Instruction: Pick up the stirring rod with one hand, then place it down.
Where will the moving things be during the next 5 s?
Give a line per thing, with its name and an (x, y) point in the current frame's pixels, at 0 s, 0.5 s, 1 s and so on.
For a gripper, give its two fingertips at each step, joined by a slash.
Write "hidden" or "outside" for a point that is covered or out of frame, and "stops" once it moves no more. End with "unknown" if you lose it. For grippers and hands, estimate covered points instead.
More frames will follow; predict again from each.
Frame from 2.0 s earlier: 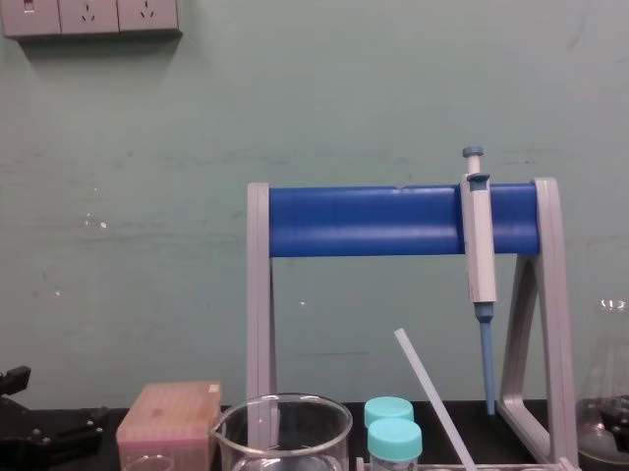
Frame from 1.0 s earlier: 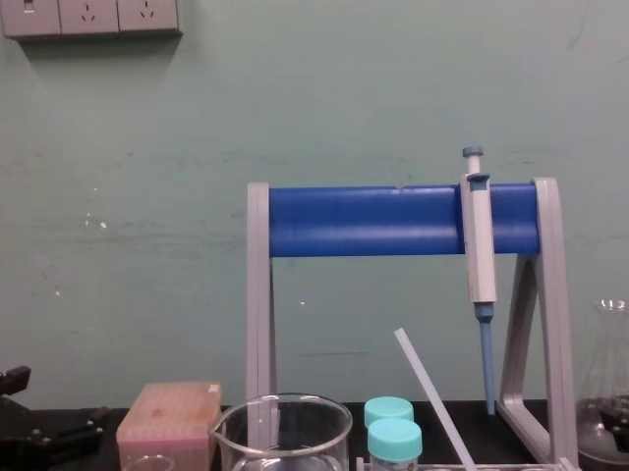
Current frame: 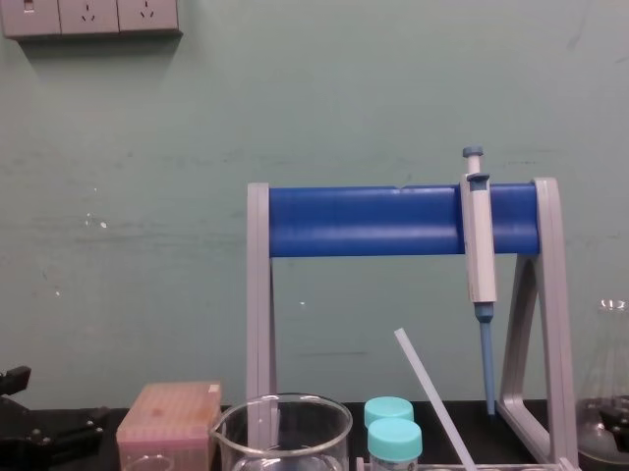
white translucent stirring rod: (467, 460) (467, 460) (467, 460) (467, 460) (467, 460) (467, 460) (467, 460) (467, 460) (467, 460) (468, 447) (481, 385)
right black gripper: (603, 417)/(627, 394) (587, 389)/(627, 366) (571, 361)/(627, 338) (498, 334)/(557, 313) (437, 360)/(490, 334) (400, 372)/(448, 345) (381, 377)/(425, 350) (368, 379)/(404, 355) (381, 372)/(396, 360) (392, 353)/(398, 348) (417, 276)/(424, 270)

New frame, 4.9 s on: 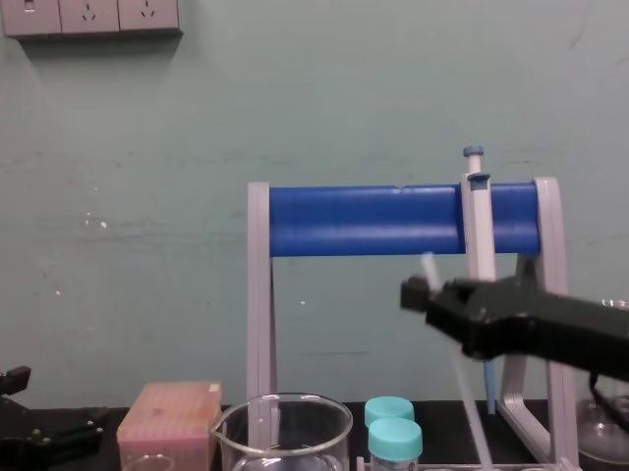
white translucent stirring rod: (471, 404) (522, 310) (572, 215) (585, 188) (571, 204) (564, 213) (559, 219) (557, 225) (558, 227) (533, 265) (515, 328)
right black gripper: (404, 295)/(411, 289) (469, 198)/(477, 192) (535, 101)/(543, 95) (552, 72)/(562, 67) (536, 89)/(545, 84) (528, 99)/(537, 94) (523, 106)/(532, 101) (520, 112)/(530, 107) (520, 113)/(530, 108) (492, 147)/(501, 142) (470, 207)/(477, 202)

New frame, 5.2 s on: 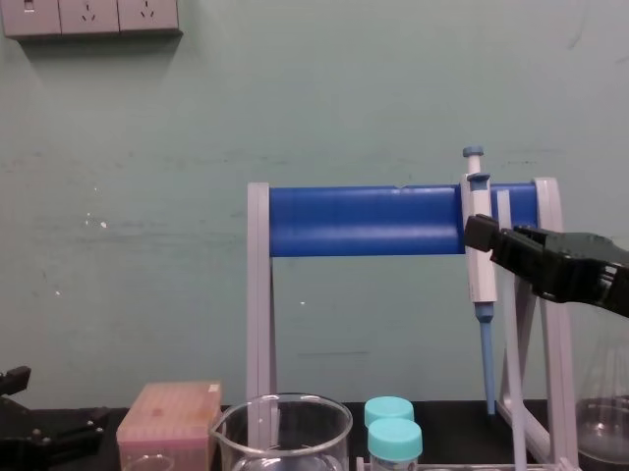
white translucent stirring rod: (513, 353) (495, 369) (486, 402) (483, 438) (478, 454) (471, 458) stops
right black gripper: (468, 233)/(475, 227) (447, 250)/(454, 244) (434, 284)/(441, 278) (428, 323)/(435, 317) (420, 340)/(436, 330) (411, 344)/(439, 328) (406, 341)/(447, 320) (447, 324)/(496, 302) (585, 360)/(627, 339) (596, 389)/(627, 367) (594, 385)/(627, 363)

